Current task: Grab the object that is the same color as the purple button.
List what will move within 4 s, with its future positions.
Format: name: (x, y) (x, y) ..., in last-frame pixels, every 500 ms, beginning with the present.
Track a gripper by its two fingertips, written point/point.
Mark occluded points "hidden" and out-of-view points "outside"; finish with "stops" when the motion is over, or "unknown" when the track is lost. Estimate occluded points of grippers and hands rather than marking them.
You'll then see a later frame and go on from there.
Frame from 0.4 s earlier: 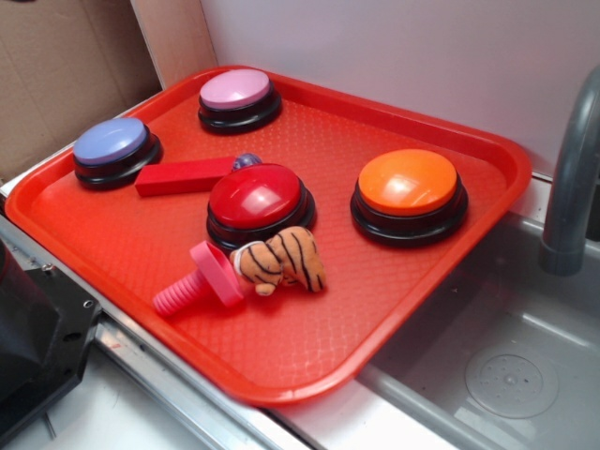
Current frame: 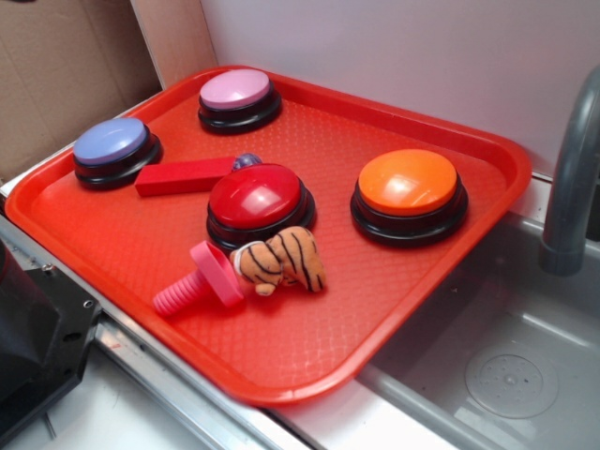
purple marble: (247, 167) (247, 167) (247, 167) (247, 167) (247, 167) (247, 167) (247, 167) (242, 158) (224, 130)
robot's right gripper: outside (24, 15)/(77, 22) (113, 69)/(177, 68) (174, 117)/(243, 117) (216, 159)/(284, 158) (230, 175)/(297, 174) (240, 175)/(286, 174) (241, 174)/(280, 173) (215, 117)/(254, 116)

